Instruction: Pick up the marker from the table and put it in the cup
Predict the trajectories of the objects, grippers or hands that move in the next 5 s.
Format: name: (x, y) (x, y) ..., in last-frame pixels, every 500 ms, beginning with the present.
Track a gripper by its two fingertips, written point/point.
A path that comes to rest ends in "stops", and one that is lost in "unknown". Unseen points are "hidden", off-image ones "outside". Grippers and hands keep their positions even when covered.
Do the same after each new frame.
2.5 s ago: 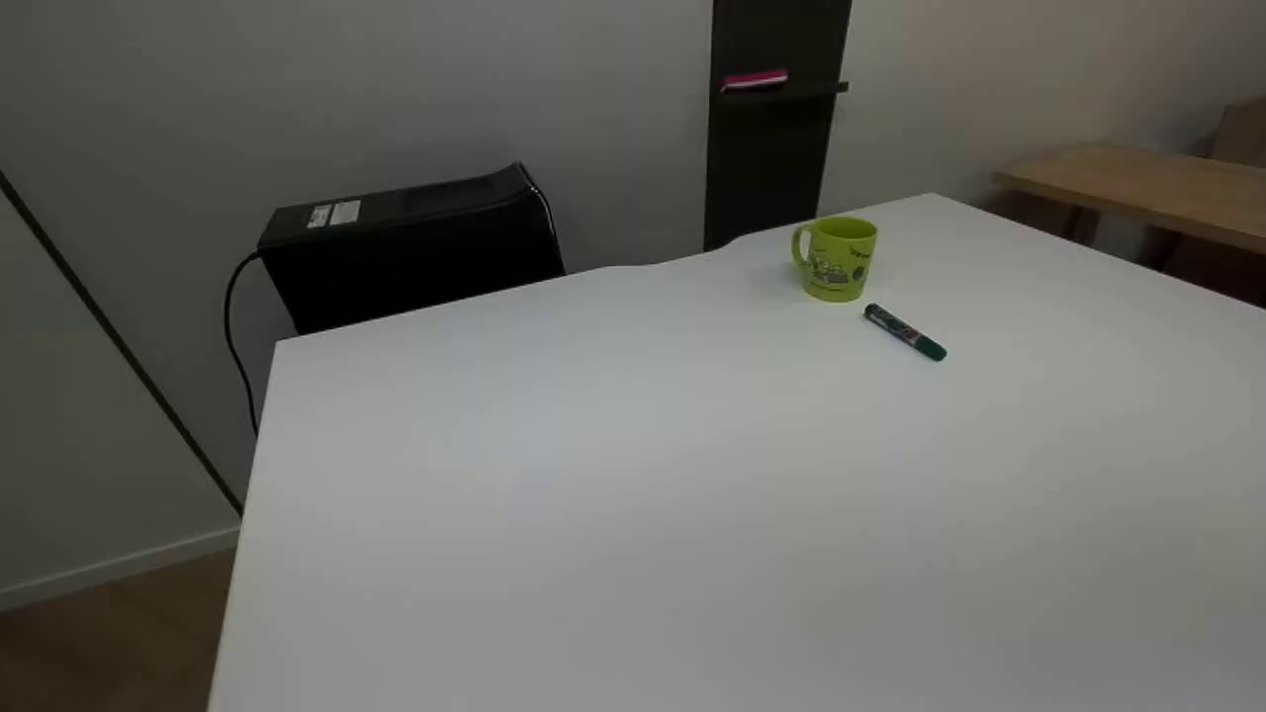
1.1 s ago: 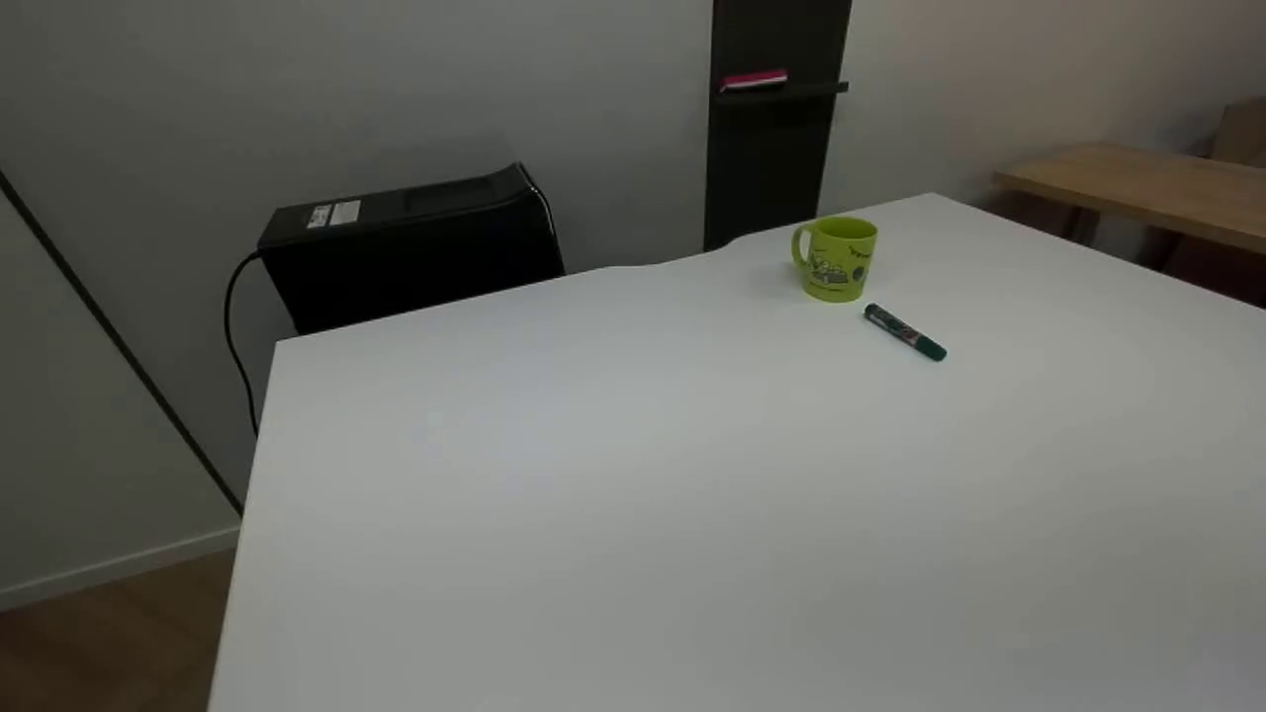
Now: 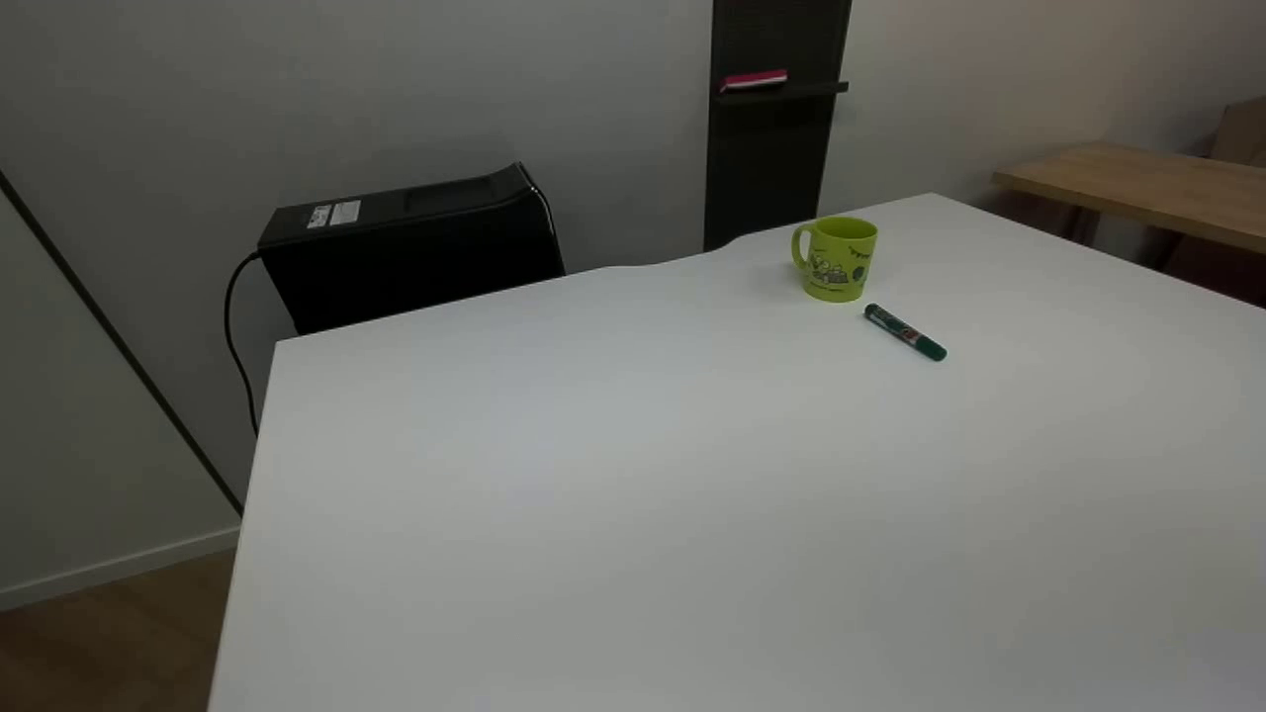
black two-finger gripper: outside outside outside outside outside outside outside outside outside (1122, 145)/(1206, 125) (1071, 170)/(1146, 153)

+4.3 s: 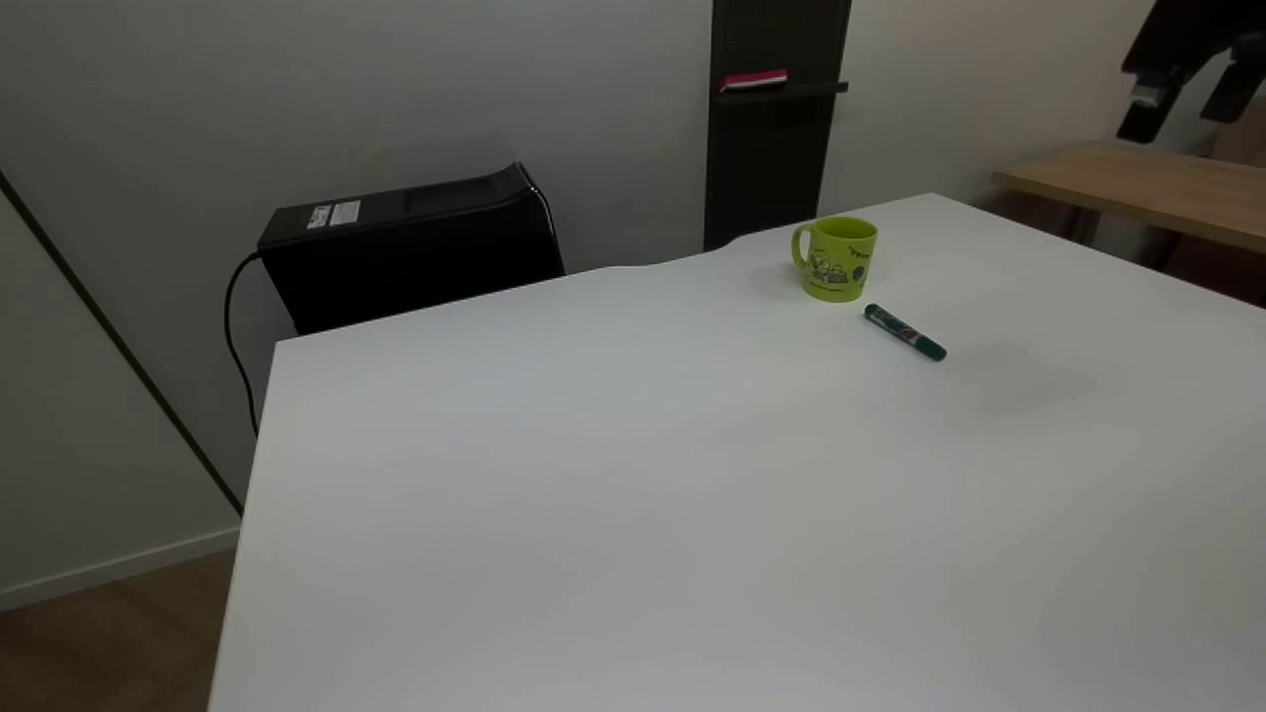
black two-finger gripper: (1133, 138)/(1219, 119) (1097, 158)/(1177, 139) (1019, 192)/(1084, 180) (971, 212)/(1032, 199) (950, 240)/(1009, 226) (936, 269)/(992, 254) (936, 291)/(989, 272) (936, 295)/(989, 275) (935, 298)/(988, 278) (931, 308)/(982, 288) (917, 322)/(968, 303)

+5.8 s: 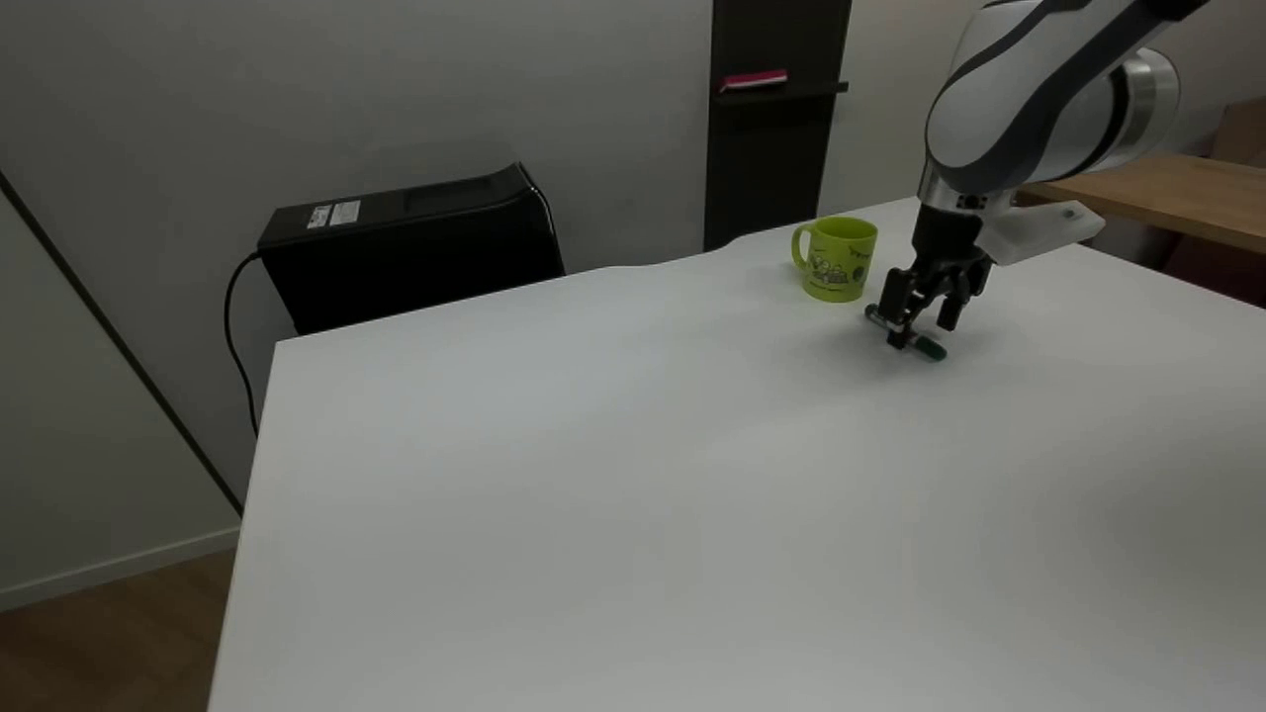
green marker: (904, 332) (907, 332) (924, 328) (953, 309) (967, 261) (982, 213) (962, 187) (930, 195) (912, 209) (900, 220) (901, 222)
black two-finger gripper: (896, 346)/(946, 328) (909, 347)/(934, 338) (928, 342)/(938, 336) (956, 321)/(966, 315) (970, 271)/(979, 266) (984, 221)/(992, 217) (964, 195)/(972, 191) (931, 203)/(940, 199) (912, 216)/(922, 212) (900, 226)/(910, 222) (901, 230)/(909, 224)

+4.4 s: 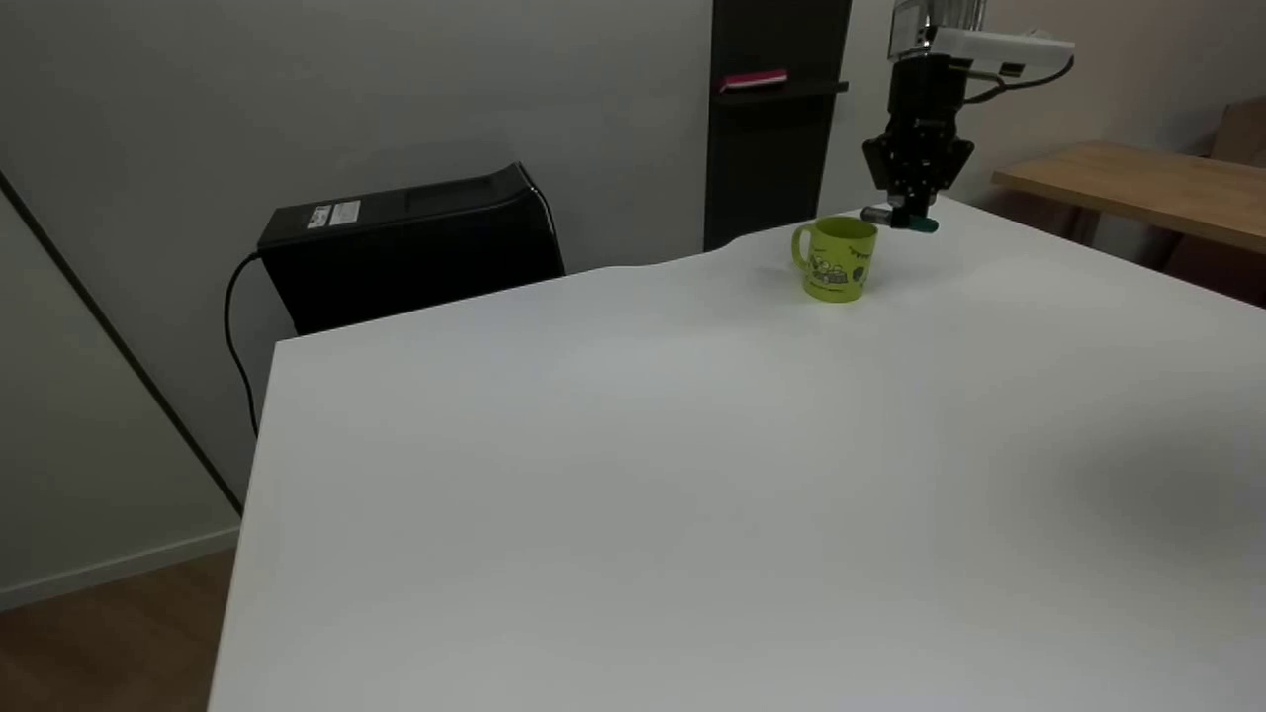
green marker: (900, 220) (900, 222) (902, 223) (903, 226) (899, 222) (894, 221) (881, 210) (858, 198) (839, 194) stops
black two-finger gripper: (900, 225)/(910, 222) (900, 230)/(908, 224) (904, 231)/(912, 225) (903, 233)/(911, 227) (899, 230)/(908, 224) (894, 230)/(904, 224) (881, 220)/(891, 214) (858, 208)/(868, 202) (836, 205)/(849, 200) stops

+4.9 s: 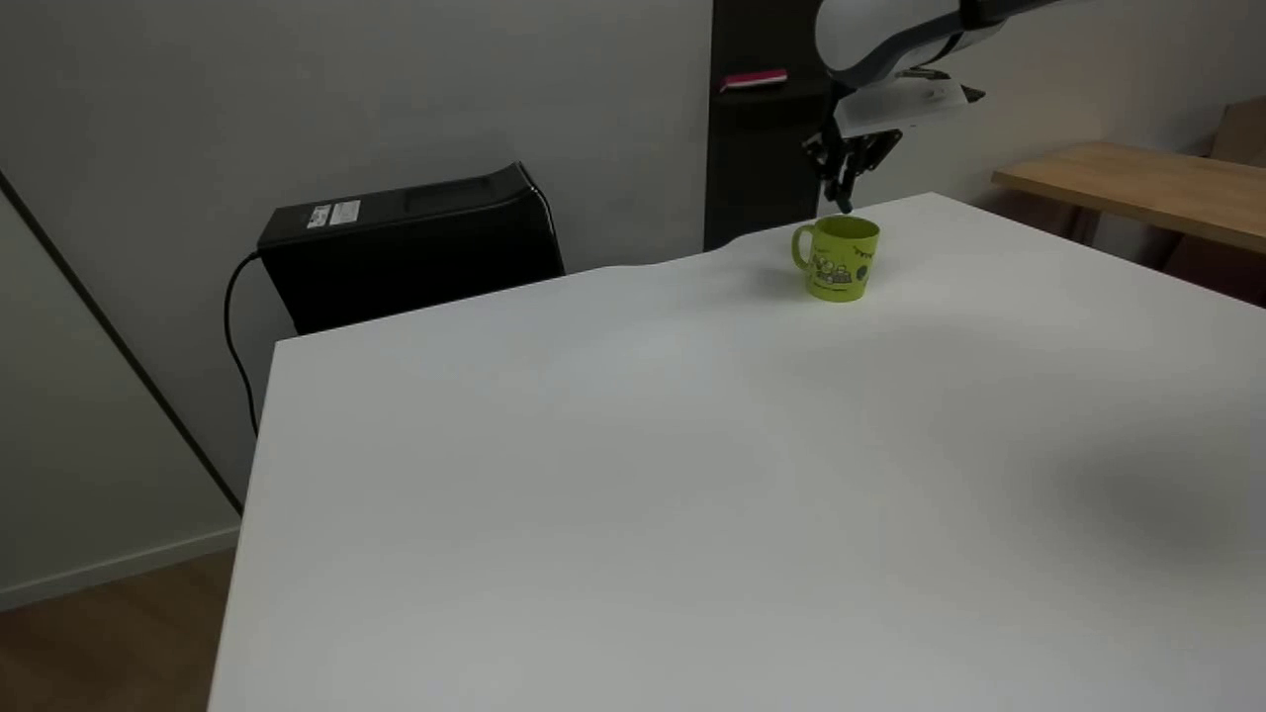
green marker: (835, 190) (844, 186) (831, 188) (823, 199) (825, 205) (830, 209) (841, 220) (854, 233) (850, 260) stops
black two-finger gripper: (831, 198)/(845, 194) (838, 194)/(852, 190) (825, 194)/(839, 192) (817, 205)/(831, 203) (819, 211)/(833, 209) (825, 215)/(838, 213) (833, 223)/(847, 222) (848, 235)/(863, 233) (840, 236)/(906, 227) (859, 234)/(941, 211) (866, 210)/(949, 178)

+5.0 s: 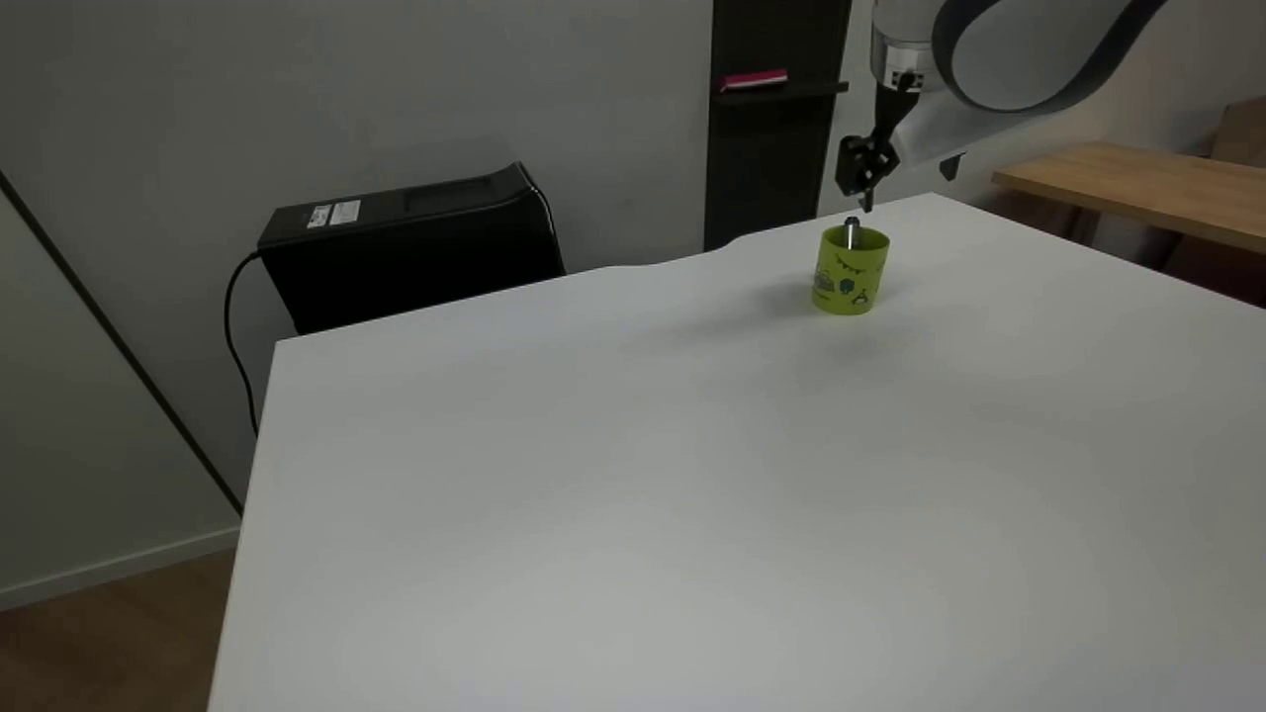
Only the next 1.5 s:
black two-finger gripper: (866, 210)/(949, 178) (870, 234)/(942, 200) (884, 251)/(949, 221) (890, 257)/(952, 229)

